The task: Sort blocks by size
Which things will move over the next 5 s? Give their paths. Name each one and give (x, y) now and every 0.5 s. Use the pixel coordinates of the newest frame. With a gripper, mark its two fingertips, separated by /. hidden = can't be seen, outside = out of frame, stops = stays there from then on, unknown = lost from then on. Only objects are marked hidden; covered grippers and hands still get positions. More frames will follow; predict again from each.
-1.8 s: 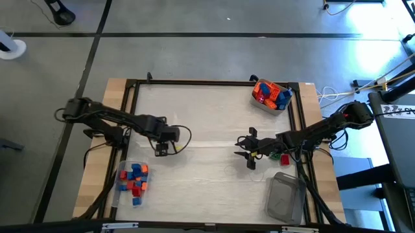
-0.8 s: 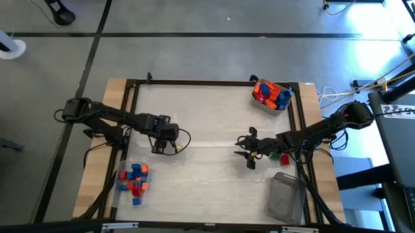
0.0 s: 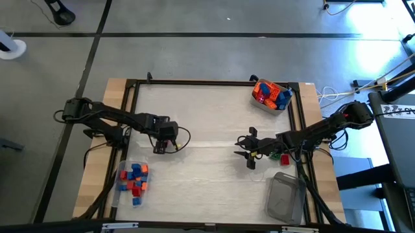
robot's left gripper: (169, 134)/(168, 143) (167, 137)/(167, 142) (168, 145)/(169, 150) (145, 169)/(146, 174) (138, 170)/(140, 176) (140, 168)/(143, 177) (176, 153)/(177, 164) (201, 156)/(199, 167) (197, 147)/(196, 157) stops
robot's right gripper: (234, 152)/(235, 145) (234, 152)/(235, 145) (234, 152)/(235, 145) (234, 152)/(235, 145) (234, 152)/(235, 145) (234, 152)/(235, 145) (234, 152)/(235, 145) (243, 145)/(245, 138) (263, 134)/(268, 129) (274, 135)/(279, 132) (275, 141)/(284, 135)

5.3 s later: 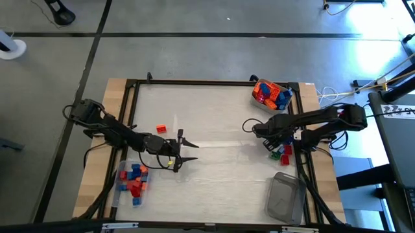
small light blue block: hidden hidden hidden hidden (217, 153) (215, 154) (213, 154) (213, 153) (213, 152) (201, 155) (182, 161)
robot's left gripper: (199, 148)/(198, 158) (199, 148)/(198, 158) (199, 148)/(198, 158) (201, 148)/(199, 158) (208, 149)/(207, 159) (215, 151)/(214, 160) (215, 151)/(214, 160) (215, 150)/(214, 159) (215, 149)/(215, 159) (215, 151)/(215, 157) (209, 157)/(208, 163)
robot's right gripper: (277, 142)/(285, 136) (277, 143)/(282, 139) (268, 141)/(271, 137) (229, 149)/(231, 145) (217, 157)/(217, 152) (213, 158)/(213, 153) (212, 156)/(212, 152) (211, 154)/(212, 150) (211, 154)/(211, 149) (211, 153)/(211, 147) (222, 156)/(222, 145)

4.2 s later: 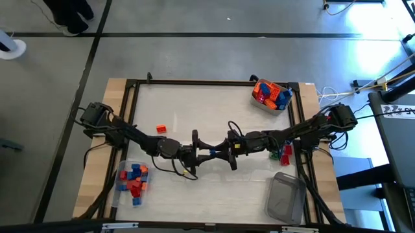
small light blue block: (213, 151) (193, 158) (174, 164) (155, 170) (150, 174) (146, 177) (143, 179) stops
robot's left gripper: (215, 150)/(215, 157) (215, 152)/(214, 158) (198, 160)/(197, 166) (158, 168)/(158, 174) (142, 173)/(144, 179) (144, 172)/(145, 180) (173, 152)/(173, 162) (203, 142)/(203, 153) (211, 148)/(211, 158) stops
robot's right gripper: (211, 154)/(211, 149) (214, 157)/(214, 148) (223, 153)/(224, 143) (222, 154)/(224, 144) (222, 154)/(224, 144) (222, 154)/(224, 144) (222, 155)/(224, 144) (237, 148)/(241, 138) (268, 140)/(277, 132) (280, 149)/(288, 144) (281, 152)/(284, 150)

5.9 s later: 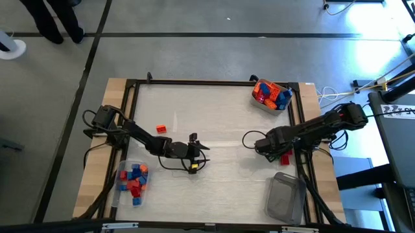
small dark blue block: hidden hidden hidden hidden hidden hidden hidden hidden (238, 152) (229, 151) (223, 150)
robot's right gripper: (282, 150)/(283, 150) (276, 150)/(277, 149) (258, 151)/(258, 150) (254, 152)/(257, 147) (254, 152)/(261, 142) (255, 153)/(261, 145) (255, 154)/(261, 146) (256, 151)/(259, 147) (236, 154)/(238, 150) (226, 154)/(227, 150) (220, 153)/(220, 149)

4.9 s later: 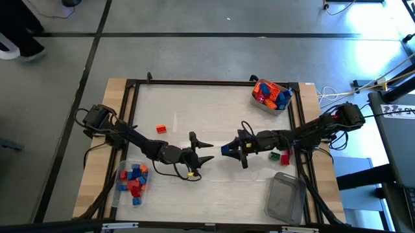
small dark blue block: (225, 150) (213, 151) (211, 153) (206, 157) (185, 160) (157, 171) hidden hidden (124, 184) stops
robot's left gripper: (213, 147)/(214, 157) (215, 146)/(215, 156) (215, 149)/(215, 155) (212, 155)/(213, 158) (190, 156)/(190, 160) (152, 173)/(152, 177) (135, 179)/(137, 184) (143, 173)/(145, 180) (162, 142)/(165, 150) (167, 130)/(171, 140) (163, 121)/(167, 132)
robot's right gripper: (222, 153)/(222, 148) (210, 155)/(210, 150) (208, 156)/(208, 151) (209, 160)/(208, 151) (210, 164)/(208, 154) stops

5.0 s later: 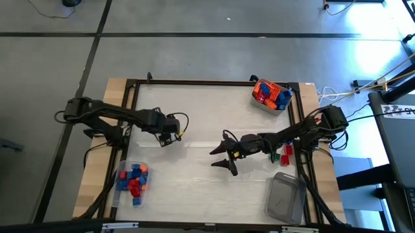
robot's left gripper: (163, 121)/(167, 132) (162, 123)/(165, 133) (160, 122)/(163, 132) (162, 123)/(163, 128) (180, 131)/(181, 136) (195, 140)/(195, 146) (199, 139)/(198, 145) stops
robot's right gripper: (211, 164)/(210, 154) (212, 164)/(210, 155) (211, 164)/(210, 154) (212, 164)/(211, 154) (216, 158)/(215, 147) (212, 152)/(211, 140) (201, 146)/(201, 136) (195, 145)/(196, 135) (195, 148)/(195, 138) stops

